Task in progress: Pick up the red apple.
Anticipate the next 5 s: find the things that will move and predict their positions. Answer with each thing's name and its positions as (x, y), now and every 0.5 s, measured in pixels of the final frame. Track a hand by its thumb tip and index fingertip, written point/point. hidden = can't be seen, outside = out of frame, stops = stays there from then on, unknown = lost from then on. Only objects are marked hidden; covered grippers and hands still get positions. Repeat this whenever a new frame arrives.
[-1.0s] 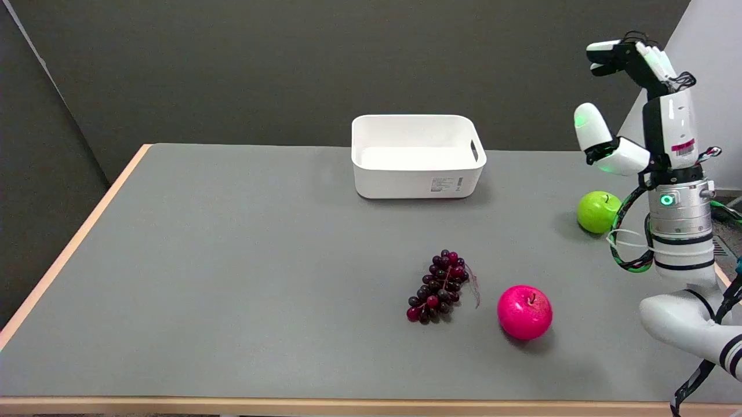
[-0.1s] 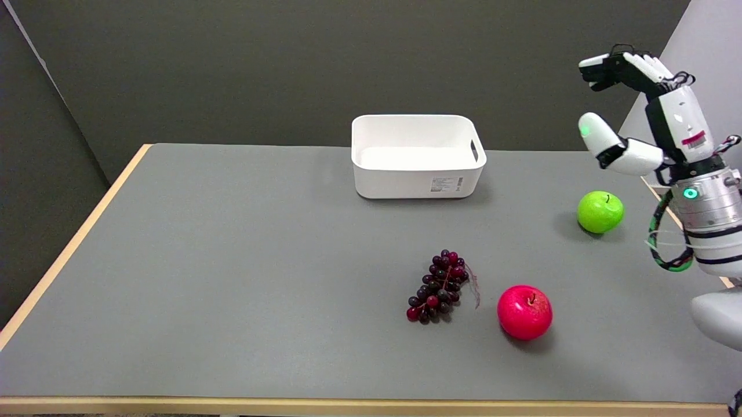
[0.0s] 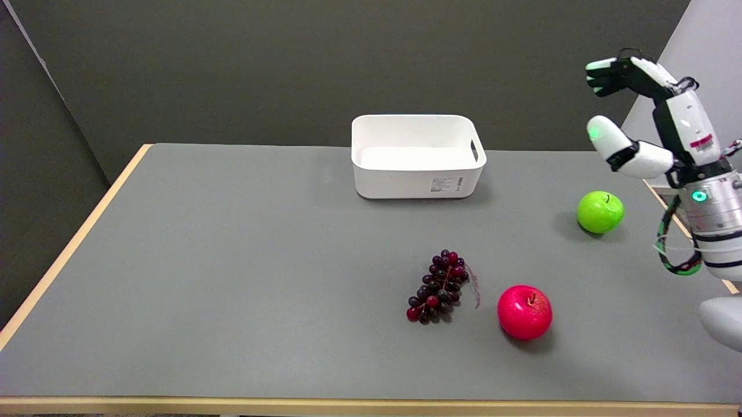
white five-fingered robot hand: (594, 120)/(588, 67) (645, 153)/(627, 98) (650, 214)/(619, 153) (591, 283)/(567, 217) (562, 327)/(532, 260) (543, 337)/(510, 270) (526, 336)/(491, 266) (522, 336)/(488, 271) (521, 337)/(490, 278) (519, 339)/(492, 284) (517, 340)/(498, 288)

